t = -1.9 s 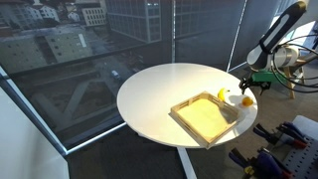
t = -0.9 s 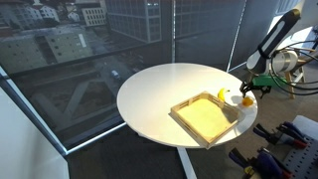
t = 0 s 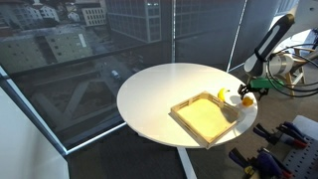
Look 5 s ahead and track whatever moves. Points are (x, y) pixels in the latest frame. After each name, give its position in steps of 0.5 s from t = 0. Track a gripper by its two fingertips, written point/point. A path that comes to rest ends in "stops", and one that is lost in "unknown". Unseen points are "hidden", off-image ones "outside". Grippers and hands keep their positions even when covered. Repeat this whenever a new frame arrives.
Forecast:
orange fruit: (247, 102) (247, 102) (248, 102) (249, 101) (250, 100) (251, 98) (251, 95) (251, 91) (252, 89) (253, 86) (253, 85)
gripper: (257, 100)/(242, 100) (257, 101)/(242, 101) (254, 102)/(243, 102) (254, 102)/(243, 102) (255, 101)/(244, 101) (256, 99)/(245, 98) (256, 96)/(245, 96) (256, 93)/(245, 93) (256, 89)/(246, 90) (257, 87)/(247, 87) (257, 85)/(248, 86)

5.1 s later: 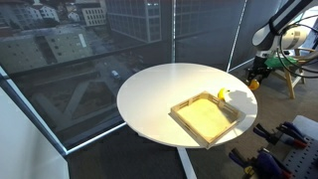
orange fruit: (253, 85) (254, 84) (251, 84) (247, 84) (245, 84) (244, 84) (243, 85) stops
gripper: (258, 85)/(248, 86) (258, 84)/(248, 85) (255, 83)/(245, 85) (251, 83)/(241, 85) (249, 83)/(240, 85) (248, 83)/(239, 86) (248, 84)/(238, 87) stops

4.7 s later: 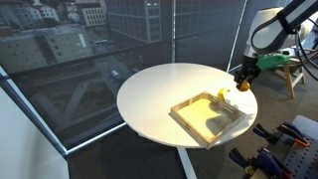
orange fruit: (243, 86) (241, 87) (238, 87) (232, 88) (226, 89) (222, 90) (219, 90) (215, 93) (211, 96) (211, 100) (211, 104)
gripper: (248, 86)/(238, 88) (245, 86)/(236, 89) (243, 87)/(233, 89) (236, 87)/(227, 90) (229, 88)/(220, 91) (225, 89)/(217, 93) (223, 88)/(214, 91) (219, 90)/(211, 94) (215, 94)/(207, 98) (214, 99)/(206, 103) (214, 102)/(206, 106)

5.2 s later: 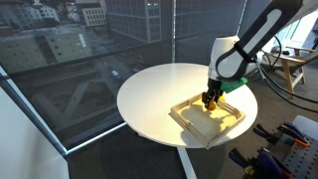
orange fruit: (211, 105) (211, 106) (212, 106) (212, 108) (212, 112) (213, 114) stops
gripper: (215, 103)/(207, 107) (215, 104)/(207, 108) (215, 104)/(207, 108) (216, 106)/(208, 111) (216, 110)/(209, 114) (217, 109)/(209, 114) (219, 108)/(208, 114) (220, 107)/(209, 113) (221, 105)/(209, 111) (222, 99)/(210, 104) (224, 94)/(211, 98)

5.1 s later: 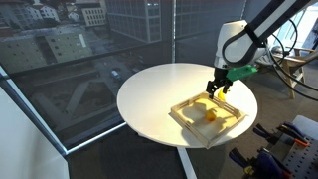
gripper: (224, 93)/(211, 98) (226, 89)/(213, 93) (228, 85)/(215, 90) (231, 84)/(217, 88) (231, 84)/(218, 88) (230, 83)/(217, 87) (229, 77)/(215, 81) (228, 72)/(215, 75) (231, 67)/(217, 71) (237, 66)/(223, 69) (242, 64)/(227, 67)

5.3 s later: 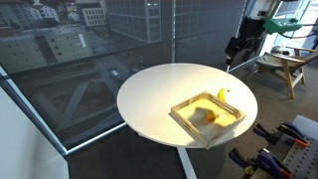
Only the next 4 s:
gripper: (244, 62)/(229, 65) (244, 57)/(230, 59) (245, 53)/(232, 54) (247, 52)/(234, 53) (251, 50)/(238, 53) (253, 48)/(241, 53) (258, 52)/(245, 57) (261, 54)/(248, 59) (261, 55)/(249, 59)

